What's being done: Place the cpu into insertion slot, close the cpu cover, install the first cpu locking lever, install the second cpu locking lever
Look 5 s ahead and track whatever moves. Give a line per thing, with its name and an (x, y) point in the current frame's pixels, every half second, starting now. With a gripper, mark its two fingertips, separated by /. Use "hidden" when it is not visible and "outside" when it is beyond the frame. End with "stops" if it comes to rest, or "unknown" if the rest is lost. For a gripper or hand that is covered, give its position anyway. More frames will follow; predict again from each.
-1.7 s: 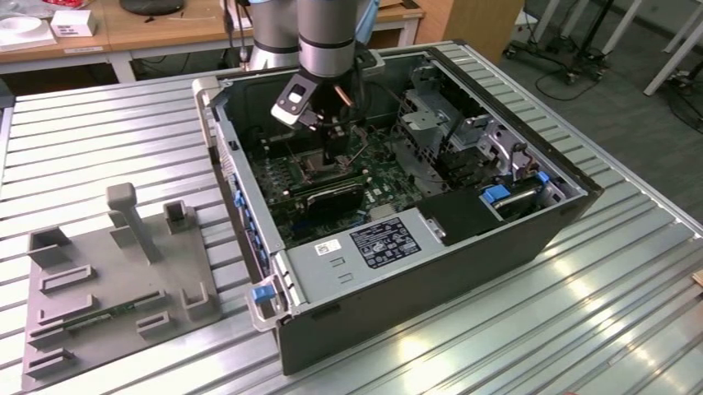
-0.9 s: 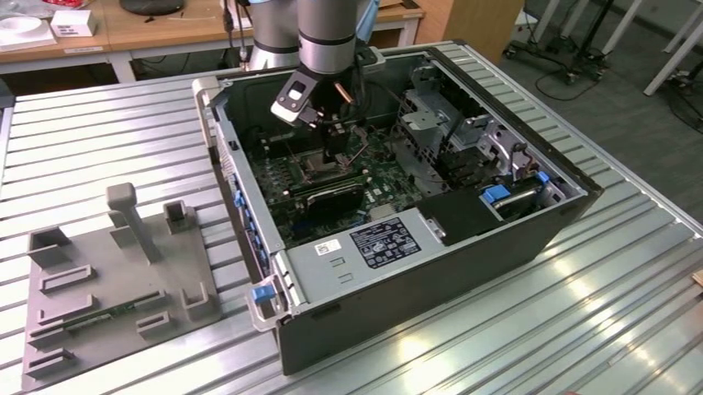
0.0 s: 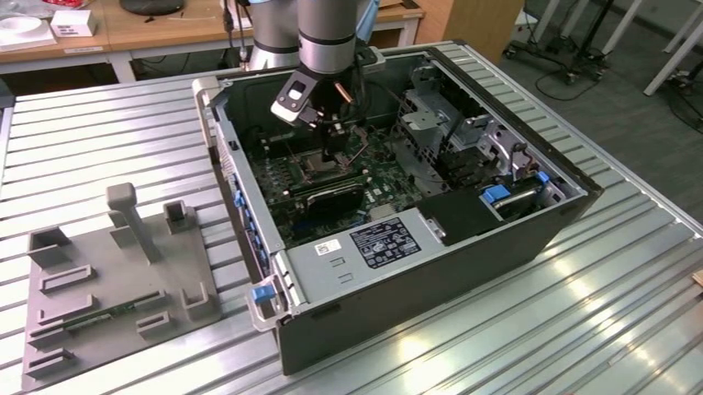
gripper: (331, 164)/(321, 146) (329, 161)/(323, 151) (327, 157)/(325, 155) (326, 156)/(326, 156) (326, 157)/(326, 156) (326, 159)/(325, 159) stops

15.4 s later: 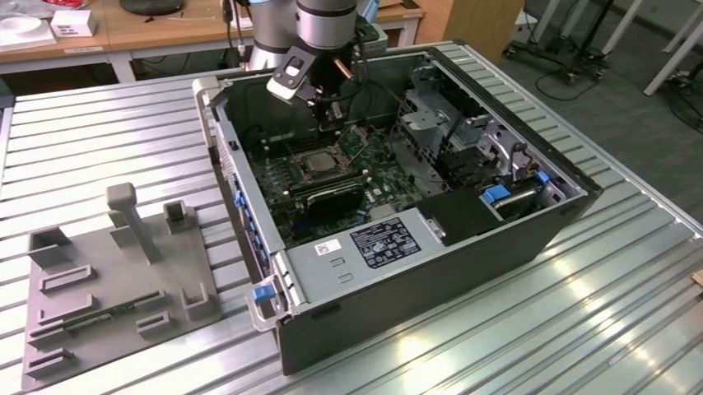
gripper: (325, 142)/(324, 142) (325, 141)/(324, 141) (326, 141)/(326, 141) (329, 140)/(329, 140) (333, 139)/(333, 139) (334, 139)/(334, 139) (335, 139)/(334, 139) (335, 139)/(335, 138) (336, 138)/(336, 138) (340, 137)/(340, 137) (346, 136)/(346, 136)

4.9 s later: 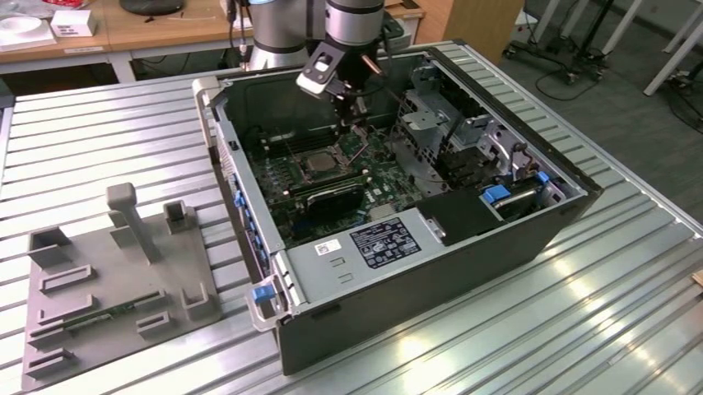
gripper: (345, 136)/(345, 136) (349, 135)/(349, 135) (350, 135)/(349, 135) (350, 134)/(350, 134) (350, 134)/(350, 134) (352, 133)/(352, 133) (356, 132)/(356, 132) (360, 131)/(360, 131) (365, 130)/(365, 130) (370, 129)/(369, 129) (372, 128)/(372, 128)

